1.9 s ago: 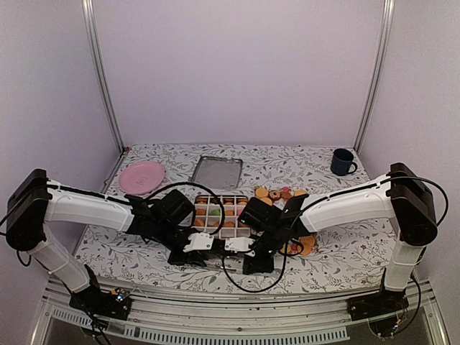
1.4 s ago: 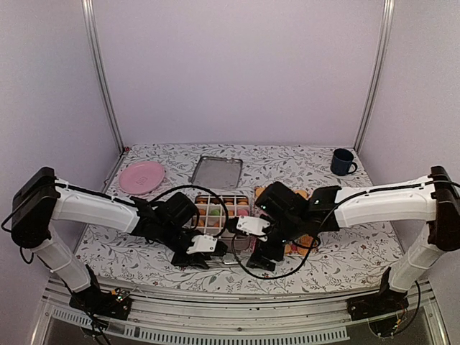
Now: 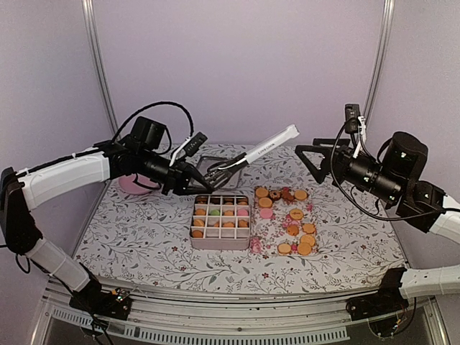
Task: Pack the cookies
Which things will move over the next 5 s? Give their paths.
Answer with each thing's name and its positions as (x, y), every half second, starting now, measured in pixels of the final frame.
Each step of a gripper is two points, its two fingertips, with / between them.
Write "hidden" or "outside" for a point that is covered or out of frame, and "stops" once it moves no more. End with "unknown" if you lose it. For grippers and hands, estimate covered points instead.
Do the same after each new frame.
tongs with white handle: (252, 155) (249, 148) (246, 146) (244, 145) (254, 155) (280, 176) (292, 200) (291, 215) (290, 221) (289, 222) (287, 225)
robot's left gripper: (212, 189)/(212, 189) (211, 184)/(211, 184) (211, 184)/(211, 184) (211, 183)/(211, 183) (211, 182)/(208, 189) (192, 178)/(192, 187) (176, 182)/(179, 191) (171, 181)/(175, 191) stops
robot's right gripper: (296, 149)/(313, 142) (259, 151)/(272, 145) (251, 141)/(256, 138) (248, 136)/(251, 136) (254, 145)/(257, 145) (284, 165)/(289, 163) (293, 192)/(301, 189) (283, 213)/(294, 208) (282, 216)/(295, 211) (282, 217)/(296, 213) (279, 224)/(294, 219)

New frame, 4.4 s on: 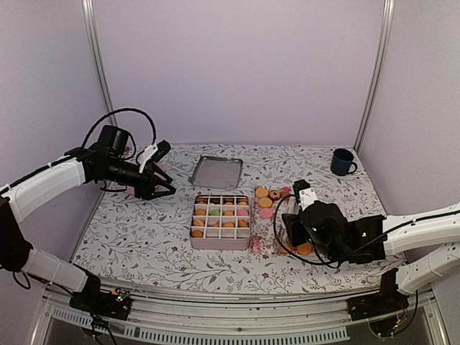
tongs with white handle: (289, 222) (287, 225) (290, 226) (288, 221) (265, 206) (237, 204) (213, 211) (211, 212) (212, 211) (213, 211) (241, 209)
round golden cookie: (285, 249) (283, 249) (287, 248) (284, 243) (259, 224) (231, 220) (210, 228) (208, 230) (211, 234) stops
robot's left gripper: (171, 181)/(174, 191) (171, 181)/(174, 191) (171, 181)/(174, 190) (171, 181)/(174, 190) (166, 178)/(169, 187) (161, 179)/(165, 187) stops
robot's right gripper: (282, 217)/(295, 213) (279, 223)/(293, 219) (286, 225)/(300, 221) (286, 224)/(297, 222) (263, 196)/(275, 192) (206, 202)/(216, 195) (203, 208)/(213, 202) (206, 212)/(217, 205) (205, 211)/(218, 202) (207, 209)/(219, 201) (264, 183)/(277, 177)

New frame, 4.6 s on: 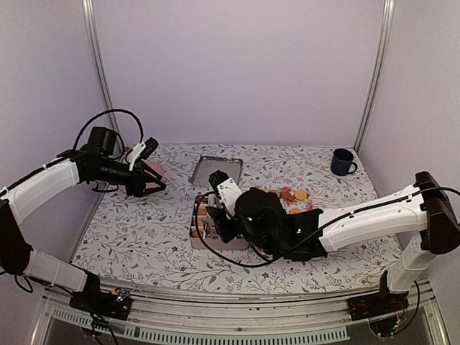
tongs with white handle: (213, 211) (246, 208) (279, 206) (299, 206) (298, 207) (297, 204) (266, 195) (235, 208) (232, 209) (260, 197) (300, 202)
orange-brown cookie: hidden hidden hidden (293, 230) (293, 229) (293, 225) (261, 213) (232, 229) (228, 235) stops
robot's right gripper: (207, 208)/(220, 200) (268, 183)/(281, 178) (295, 195)/(308, 191) (295, 200)/(308, 196) (292, 205)/(305, 201) (294, 203)/(303, 201) (259, 189)/(269, 185) (227, 206)/(236, 200) (223, 208)/(236, 200) (237, 197)/(250, 190) (295, 196)/(308, 191)

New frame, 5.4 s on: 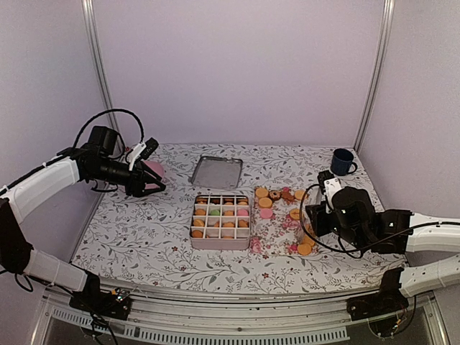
tongs with white handle: (314, 213) (311, 218) (305, 221) (300, 221) (277, 210) (252, 199) (244, 205) (245, 207) (259, 204) (286, 198) (297, 201)
round golden cookie: (304, 249) (303, 248) (298, 249) (293, 248) (272, 234) (249, 220) (242, 229) (242, 234) stops
robot's left gripper: (161, 180)/(164, 188) (161, 180)/(164, 188) (161, 180)/(164, 188) (161, 180)/(164, 188) (160, 180)/(164, 188) (159, 180)/(164, 188) (159, 180)/(163, 188) (159, 180)/(163, 188) (159, 180)/(163, 188) (165, 179)/(170, 185) (183, 161)/(189, 163)
robot's right gripper: (306, 208)/(318, 204) (304, 215)/(314, 212) (297, 222)/(307, 218) (293, 220)/(301, 217) (279, 202)/(286, 199) (243, 193)/(250, 189) (236, 199)/(242, 195) (238, 203)/(244, 199) (241, 202)/(249, 196) (282, 174)/(290, 175) (300, 197)/(306, 201)

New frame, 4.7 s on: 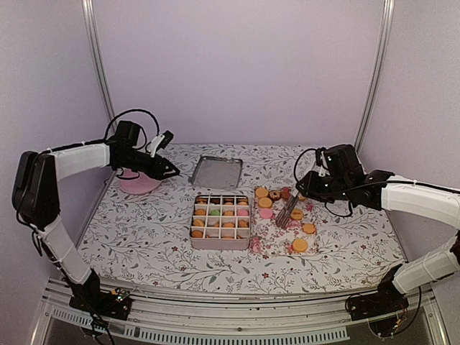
tongs with white handle: (299, 195) (295, 206) (291, 218) stops
robot's left gripper: (172, 169)/(178, 172) (190, 166)/(196, 166) (193, 171)/(200, 173) (190, 170)/(197, 171) (190, 168)/(197, 169) (183, 170)/(190, 171) (186, 171)/(187, 171) (183, 164)/(183, 164) (185, 167)/(190, 167) (187, 170)/(192, 171) (185, 171)/(192, 172)
robot's right gripper: (296, 185)/(303, 188) (299, 201)/(306, 207) (301, 203)/(312, 215) (302, 199)/(315, 212) (295, 200)/(308, 212) (283, 206)/(298, 214) (267, 195)/(282, 201) (272, 197)/(288, 203) stops

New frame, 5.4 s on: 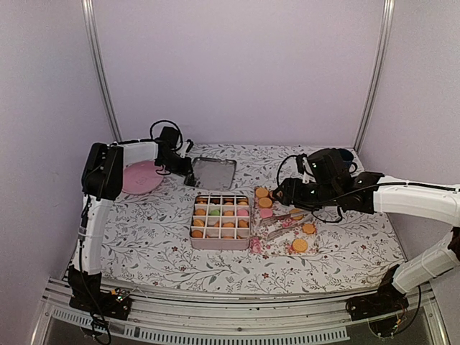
square tin lid: (211, 174) (210, 178) (208, 175) (206, 173) (204, 182) (205, 185) (213, 170) (228, 160) hidden (234, 192) (234, 176)
robot's left gripper: (187, 172)/(191, 172) (189, 170)/(190, 170) (196, 118)/(197, 118) (196, 135)/(196, 135) (193, 154)/(193, 155) (193, 160)/(193, 160) (187, 155)/(187, 158) (157, 119)/(169, 154) (141, 162)/(155, 176) (157, 188)/(170, 202) (165, 183)/(179, 194)
robot's right gripper: (273, 194)/(289, 199) (274, 193)/(290, 197) (266, 169)/(283, 171) (252, 167)/(268, 156) (232, 192)/(244, 174) (216, 200)/(227, 182) (221, 188)/(223, 185) (251, 171)/(254, 168) (246, 200)/(247, 197) (223, 245)/(226, 224) (212, 215)/(225, 191)

